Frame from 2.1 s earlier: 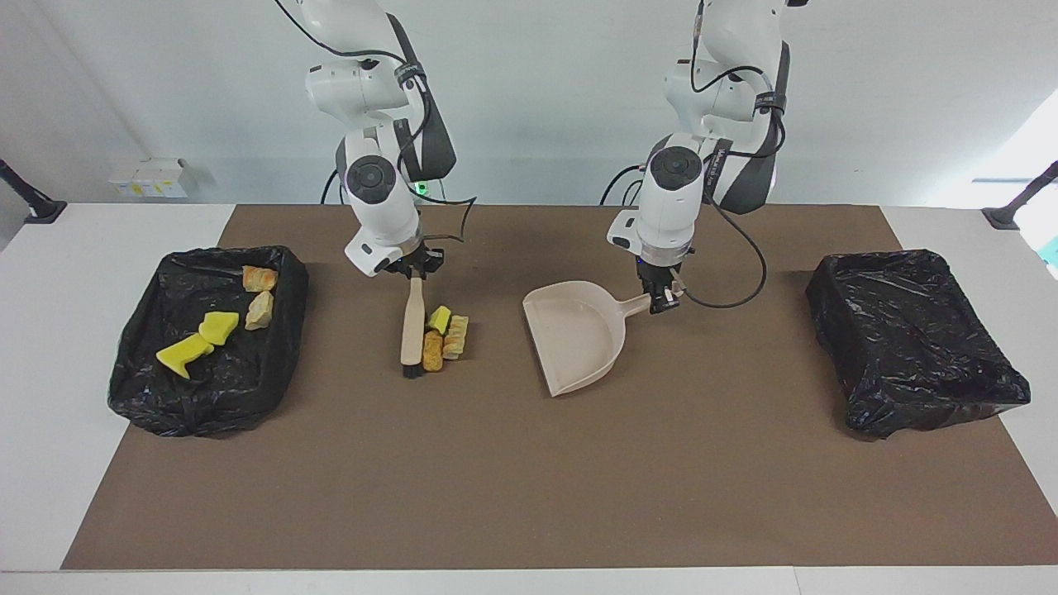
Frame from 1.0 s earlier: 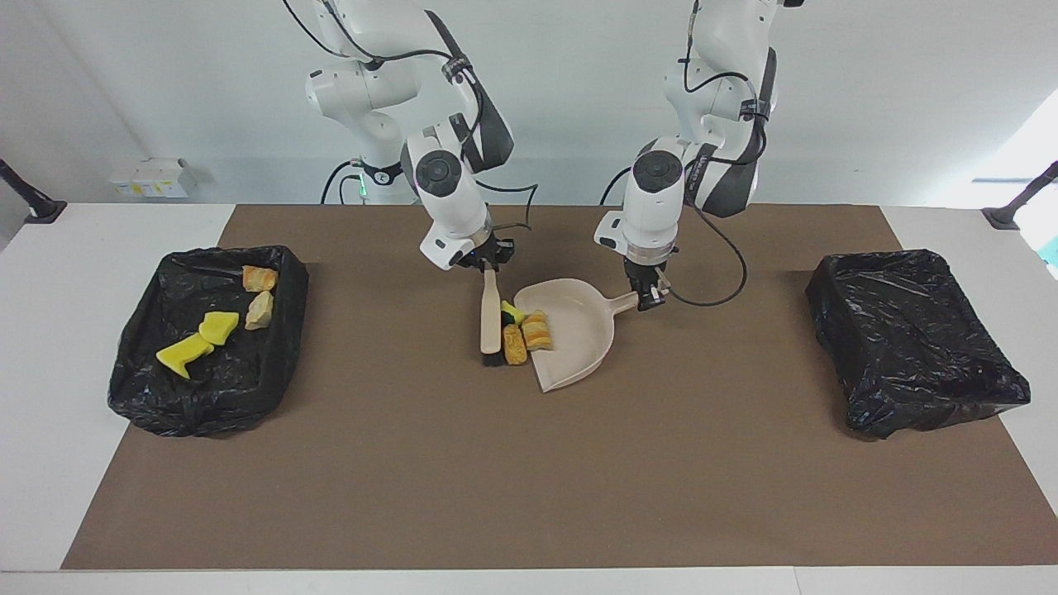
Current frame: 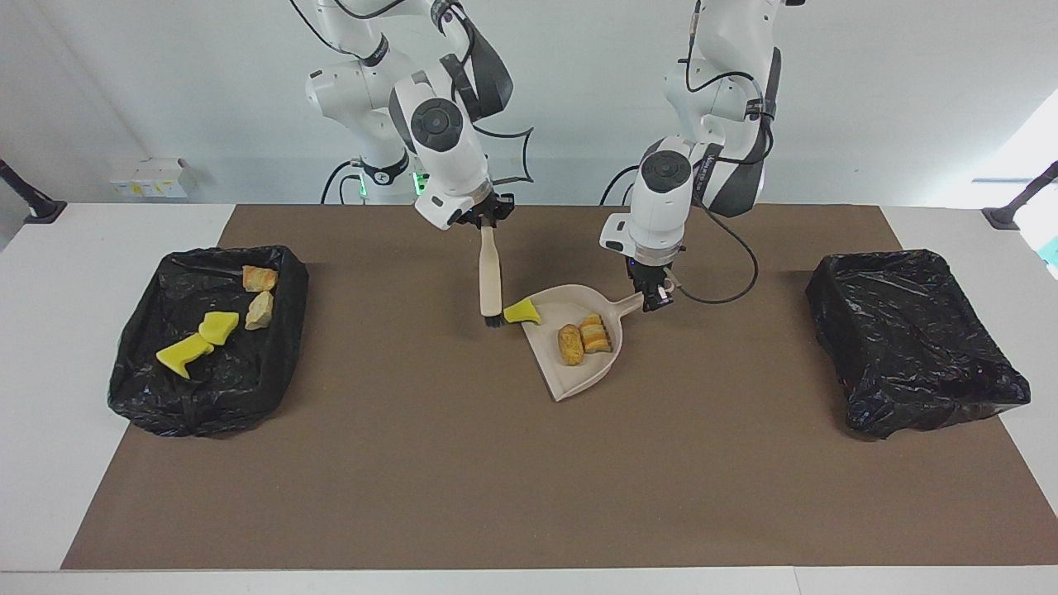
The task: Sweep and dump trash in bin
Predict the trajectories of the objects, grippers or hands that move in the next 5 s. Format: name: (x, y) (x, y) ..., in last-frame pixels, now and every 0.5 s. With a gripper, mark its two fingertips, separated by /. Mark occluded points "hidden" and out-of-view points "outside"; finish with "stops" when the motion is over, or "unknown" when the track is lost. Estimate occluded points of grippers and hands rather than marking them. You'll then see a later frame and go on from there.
beige hand brush: (489, 274) (497, 265) (514, 263) (513, 264) (528, 291) (508, 294) (506, 295) (537, 284) (544, 272) (529, 256) (540, 243)
beige dustpan: (575, 337) (587, 341) (589, 336) (589, 336) (589, 336) (589, 336) (590, 336) (589, 331) (590, 332) (625, 341) (733, 353)
yellow sponge piece: (522, 312) (530, 319) (532, 314) (532, 314) (558, 306) (539, 310) (536, 313) (553, 307) (547, 310) (582, 321) (683, 340)
brown bread roll: (570, 344) (582, 348) (584, 342) (584, 342) (584, 342) (584, 342) (586, 343) (584, 337) (585, 338) (622, 347) (735, 361)
striped pastry piece: (593, 334) (606, 336) (607, 331) (607, 331) (607, 331) (607, 331) (610, 331) (607, 326) (608, 326) (643, 332) (745, 341)
robot's left gripper: (648, 303)/(657, 314) (648, 300)/(656, 311) (649, 295)/(656, 306) (648, 295)/(656, 306) (648, 295)/(656, 306) (652, 296)/(660, 306) (655, 295)/(664, 305) (647, 290)/(655, 300) (647, 290)/(656, 300) (678, 295)/(689, 304) (771, 283)/(787, 290)
robot's right gripper: (479, 218)/(491, 216) (492, 217)/(503, 216) (507, 219)/(518, 218) (484, 250)/(496, 249) (509, 252)/(520, 249) (480, 255)/(491, 252) (482, 255)/(493, 252) (524, 238)/(535, 235) (520, 226)/(532, 224) (518, 203)/(529, 204) (536, 205)/(547, 205)

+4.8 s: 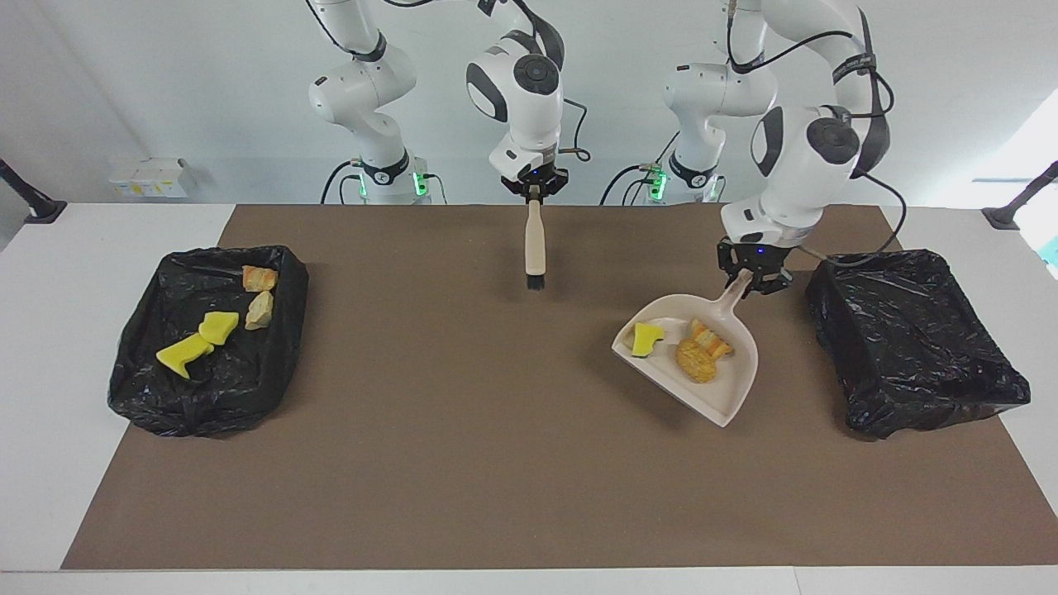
beige dustpan: (693, 354) (790, 352) (866, 335) (914, 322) (959, 282) (988, 282) (992, 285) (996, 290) (995, 299) (1009, 299) (1012, 289)
yellow sponge piece: (646, 339) (735, 342) (811, 320) (861, 304) (912, 261) (947, 262) (921, 270) (886, 284) (874, 286) stops
brown bread roll: (694, 360) (792, 362) (867, 345) (917, 332) (964, 295) (983, 298) (919, 327) (905, 366) stops
striped pastry piece: (709, 342) (795, 339) (871, 322) (919, 309) (975, 273) (1009, 275) (964, 294) (877, 310) stops
robot's left gripper: (735, 287)/(749, 296) (826, 269)/(843, 276) (911, 253)/(929, 262) (986, 218)/(1003, 228) (1042, 209)/outside outside outside outside outside outside outside
robot's right gripper: (527, 201)/(538, 202) (538, 210)/(549, 210) (527, 203)/(561, 203) (487, 200)/(532, 198) (397, 199)/(449, 190) (305, 204)/(363, 193) (231, 209)/(295, 200) (232, 208)/(296, 207) (238, 202)/(300, 203) (247, 201)/(308, 201) (249, 199)/(309, 198)

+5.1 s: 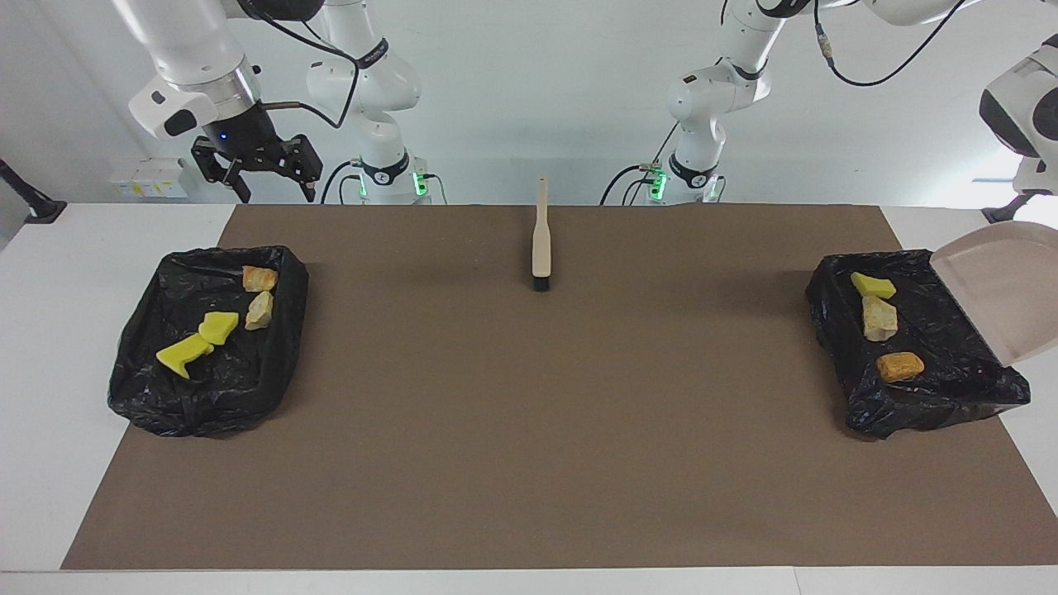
beige dustpan: (1012, 288) (993, 292) (969, 300) (863, 317) (766, 333) (667, 373) (573, 407) (551, 399) (539, 396) stops
robot's left gripper: outside outside (1035, 221)/(1056, 232) (911, 233)/(930, 243) (739, 259)/(757, 265) (635, 304)/(652, 307) (568, 328)/(584, 330) (538, 327)/(553, 328) (539, 327)/(555, 329) (569, 325)/(615, 325) (652, 306)/(701, 303)

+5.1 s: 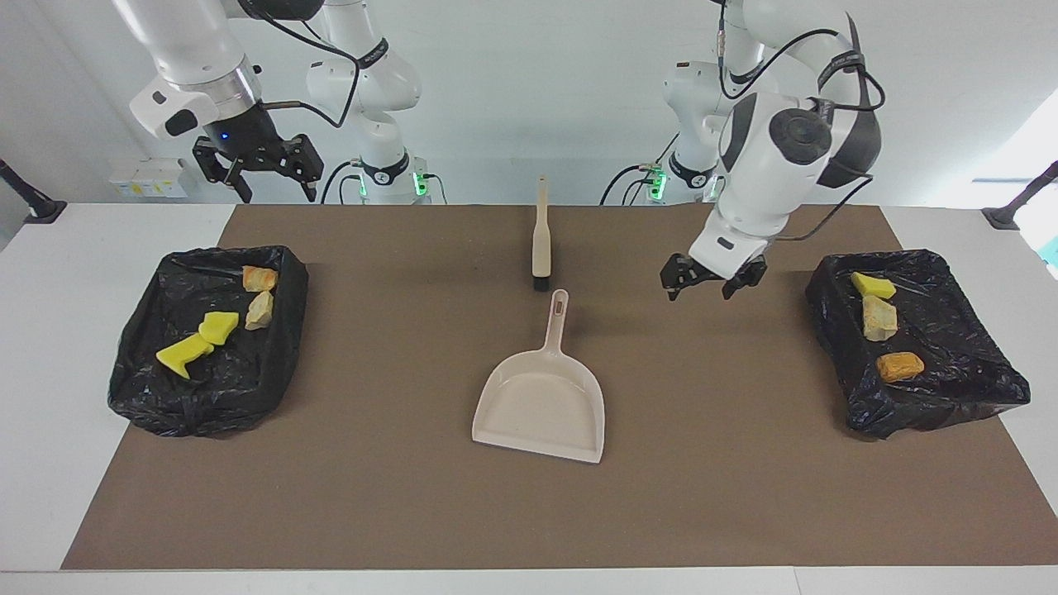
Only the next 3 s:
robot's left gripper: (669, 300)/(719, 298) (732, 268)/(783, 269) (766, 240)/(819, 240) (789, 193)/(843, 195) (804, 178)/(861, 179) (810, 185)/(868, 186) (810, 185)/(868, 186)

